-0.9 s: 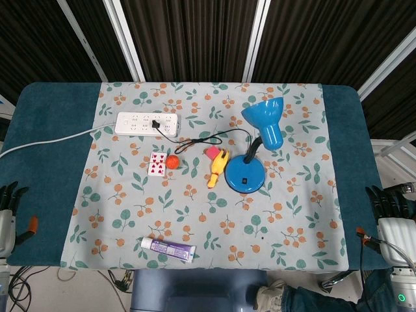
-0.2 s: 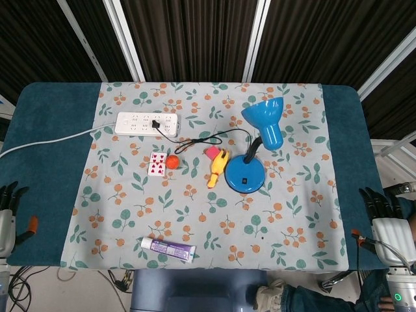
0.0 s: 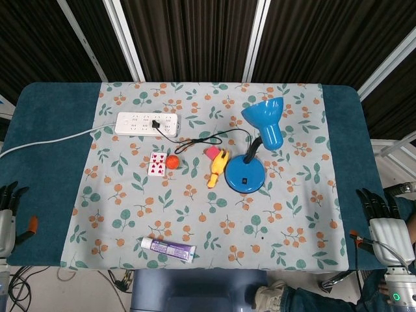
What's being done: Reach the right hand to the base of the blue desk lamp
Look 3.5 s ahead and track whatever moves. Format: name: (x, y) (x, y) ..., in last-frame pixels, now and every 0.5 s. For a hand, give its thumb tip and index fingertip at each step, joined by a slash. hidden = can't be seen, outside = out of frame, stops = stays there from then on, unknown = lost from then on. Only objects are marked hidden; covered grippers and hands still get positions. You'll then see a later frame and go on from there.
right robot hand: (351, 231)/(357, 190) (346, 233)/(352, 192) (311, 226)/(308, 187) (271, 212)/(262, 180) (255, 203)/(244, 179) (255, 205)/(244, 181) (255, 206)/(243, 181) (261, 203)/(250, 179)

